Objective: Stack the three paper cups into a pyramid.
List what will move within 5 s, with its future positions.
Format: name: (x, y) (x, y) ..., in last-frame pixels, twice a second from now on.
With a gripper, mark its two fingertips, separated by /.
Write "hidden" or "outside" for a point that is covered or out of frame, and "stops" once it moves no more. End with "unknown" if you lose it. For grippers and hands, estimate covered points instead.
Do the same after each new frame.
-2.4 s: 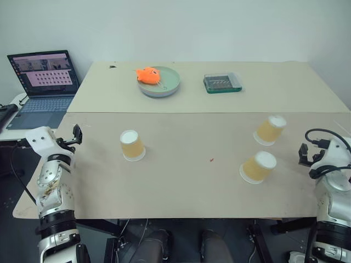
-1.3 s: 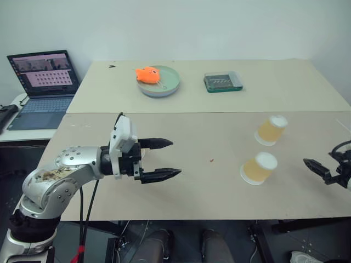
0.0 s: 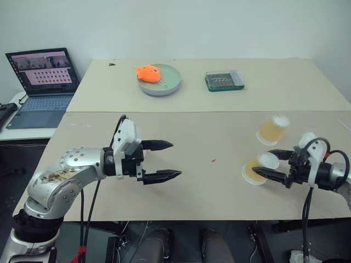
yellow paper cup: (261, 168) (252, 164) (220, 155) (199, 144) (198, 141) (197, 141) stops
yellow paper cup: (273, 130) (273, 130) (273, 130) (271, 130) (268, 128) (268, 128) (268, 128) (268, 128) (264, 126) (261, 124) (259, 122)
left gripper: (173, 145)/(182, 172) (173, 146)/(181, 173) (166, 146)/(176, 172) (163, 146)/(174, 171) (164, 146)/(176, 171) (166, 147)/(177, 172) (165, 145)/(175, 170) (165, 143)/(175, 168) (164, 143)/(175, 167) (162, 141)/(173, 164) (161, 139)/(172, 162)
right gripper: (252, 168)/(267, 151) (244, 165)/(257, 150) (213, 157)/(225, 140) (193, 147)/(203, 129) (190, 146)/(200, 126) (192, 136)/(201, 117) (247, 113)/(273, 107) (258, 121)/(281, 117) (262, 119)/(284, 116) (258, 113)/(276, 111) (254, 110)/(270, 108)

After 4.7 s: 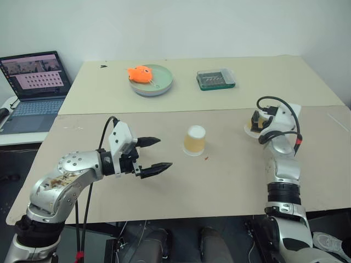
yellow paper cup: (261, 123) (258, 122) (230, 117) (220, 140) (212, 143) (215, 145) (216, 145) (217, 146) (222, 147) stops
yellow paper cup: (127, 146) (127, 146) (127, 146) (127, 146) (127, 146) (127, 146) (127, 146) (128, 146) (133, 144) stops
left gripper: (161, 140)/(173, 163) (160, 139)/(172, 162) (160, 139)/(172, 161) (158, 137)/(171, 160) (156, 136)/(169, 159) (156, 136)/(169, 159) (155, 135)/(169, 158) (143, 130)/(162, 148) (106, 134)/(135, 141) (111, 141)/(137, 146) (122, 136)/(147, 142)
right gripper: (256, 111)/(273, 108) (253, 110)/(268, 107) (227, 110)/(240, 99) (216, 138)/(225, 123) (207, 142)/(214, 127) (205, 145)/(212, 126) (211, 135)/(219, 115) (210, 129)/(218, 105) (211, 144)/(219, 119) (224, 141)/(236, 119) (230, 152)/(242, 131)

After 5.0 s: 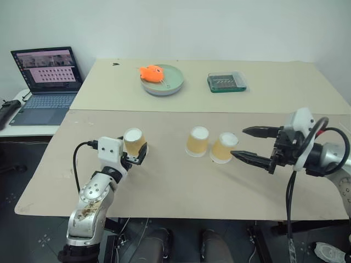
yellow paper cup: (135, 144) (135, 144) (135, 143) (150, 132) (175, 115) (200, 98) (220, 106) (221, 119) (218, 123) stops
left gripper: (122, 136)/(147, 142) (123, 131)/(146, 135) (125, 131)/(146, 133) (144, 121)/(161, 125) (174, 103)/(187, 112) (204, 84)/(213, 98) (225, 93)/(233, 106) (227, 106)/(235, 117) (223, 109)/(232, 123) (221, 106)/(232, 124) (224, 105)/(231, 120)
right gripper: (230, 152)/(242, 131) (230, 150)/(243, 129) (231, 149)/(244, 128) (234, 147)/(249, 127) (239, 145)/(255, 126) (244, 144)/(262, 126) (247, 143)/(265, 126) (245, 145)/(265, 128) stops

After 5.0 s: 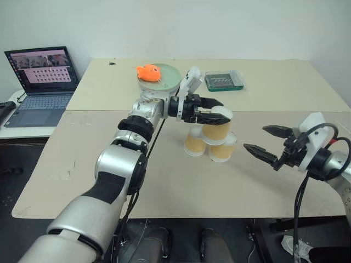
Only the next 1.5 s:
left gripper: (224, 105)/(231, 120) (223, 104)/(230, 119) (219, 88)/(228, 103) (215, 68)/(225, 82)

